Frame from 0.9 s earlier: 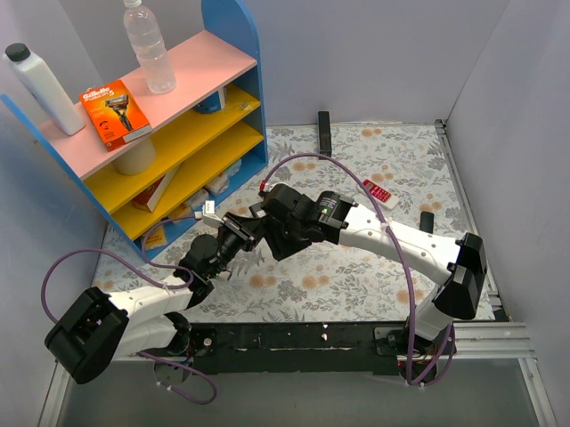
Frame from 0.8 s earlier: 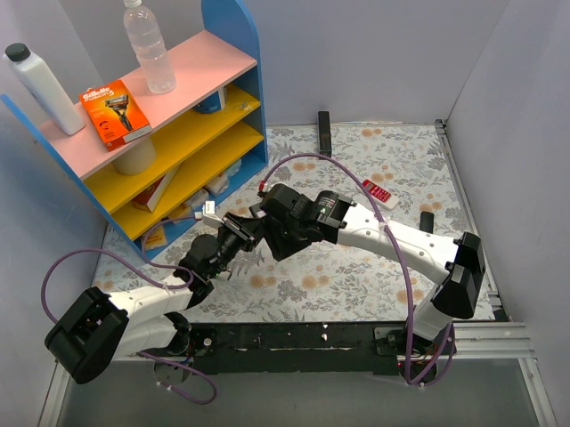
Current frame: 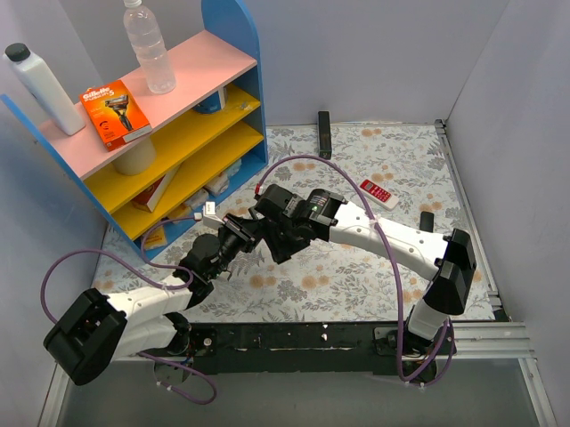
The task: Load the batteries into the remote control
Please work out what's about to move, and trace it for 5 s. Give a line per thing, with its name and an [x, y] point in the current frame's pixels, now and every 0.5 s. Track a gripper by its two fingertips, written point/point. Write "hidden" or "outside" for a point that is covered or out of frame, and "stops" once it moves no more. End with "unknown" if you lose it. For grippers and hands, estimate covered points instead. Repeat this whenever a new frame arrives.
black remote control: [266, 232] [266, 232] [266, 232] [266, 233] [274, 230] [277, 230] [278, 230] [278, 230] [277, 229] stops
robot's left gripper: [272, 221]/[273, 219] [272, 220]/[273, 218] [273, 220]/[274, 218] [274, 222]/[275, 220] [278, 219]/[279, 216] [282, 218]/[283, 216] [284, 219]/[285, 217] [285, 220]/[286, 218] [284, 221]/[285, 218] [280, 218]/[281, 216] [279, 218]/[281, 216]
robot's right gripper: [275, 258]/[288, 251] [275, 258]/[289, 251] [274, 257]/[289, 250] [268, 254]/[289, 244] [287, 257]/[298, 236] [292, 264]/[293, 240] [289, 266]/[289, 242] [286, 265]/[284, 243] [283, 261]/[282, 242] [285, 254]/[285, 236] [284, 255]/[285, 234]

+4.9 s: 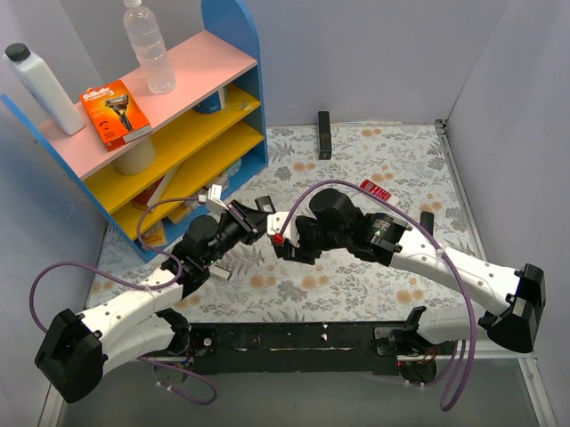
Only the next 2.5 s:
black remote control: [272, 226] [288, 231] [309, 260] stops
robot's left gripper: [279, 217]/[281, 215] [292, 226]/[295, 224] [309, 255]/[314, 255] [296, 255]/[327, 259] [249, 199]/[280, 188] [174, 180]/[203, 168]
robot's right gripper: [285, 254]/[285, 235] [308, 246]/[326, 222] [351, 229]/[381, 223] [372, 230]/[403, 229] [400, 226]/[433, 227] [418, 222]/[454, 225]

